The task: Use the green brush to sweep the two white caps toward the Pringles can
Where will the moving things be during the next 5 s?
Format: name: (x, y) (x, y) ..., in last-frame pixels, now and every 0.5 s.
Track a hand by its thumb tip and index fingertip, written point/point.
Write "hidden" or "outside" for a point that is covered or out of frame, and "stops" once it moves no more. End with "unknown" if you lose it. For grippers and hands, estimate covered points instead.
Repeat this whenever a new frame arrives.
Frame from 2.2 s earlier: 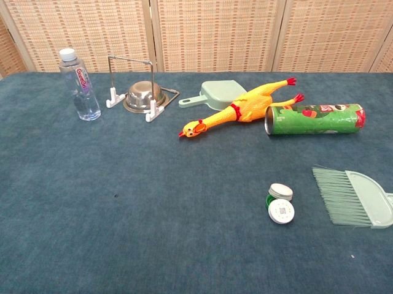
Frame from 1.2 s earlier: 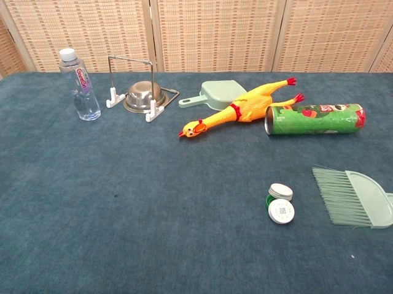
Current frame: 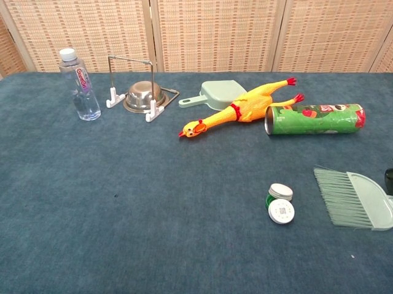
green hand brush: (364, 201) (365, 200) (365, 169) (325, 164) (275, 197) (276, 196) (302, 186) (338, 174) (377, 159) (392, 145) (357, 152)
white cap with QR code: (281, 211) (281, 211) (281, 211) (281, 211) hidden hidden hidden hidden (311, 210) stops
plain white cap: (281, 192) (281, 192) (281, 192) (281, 192) hidden hidden hidden hidden hidden hidden (390, 154)
right robot hand: (392, 183)/(392, 194) (392, 183)/(392, 194) outside (365, 114)/(352, 125) (301, 114)/(287, 131) (290, 120)/(280, 134) (309, 112)/(302, 127) (348, 101)/(339, 122) (387, 91)/(379, 114) outside (353, 83)/(338, 105)

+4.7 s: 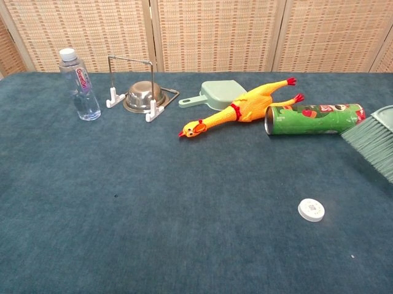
green hand brush: (392, 140) (332, 160) (315, 176) (322, 176) (330, 168) (311, 171) (301, 188) (319, 184) (356, 174) (386, 162) (392, 153)
right robot hand: outside (353, 83)/(338, 105) (329, 109)/(315, 102) (329, 117)/(319, 98) (340, 105)/(333, 88) (325, 102)/(317, 86) (307, 127)/(298, 109) (319, 127)/(313, 108) (359, 119)/(352, 100) (392, 110)/(391, 91) outside

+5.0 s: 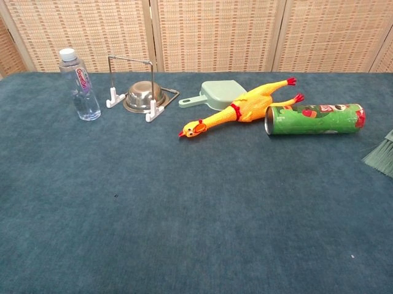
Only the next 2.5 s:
green hand brush: (392, 153) (387, 156) (361, 181) (356, 204) (356, 209) (356, 209)
right robot hand: outside (392, 107)/(390, 101) (392, 137)/(379, 145) (392, 167)/(379, 175) (390, 148)/(364, 146) outside

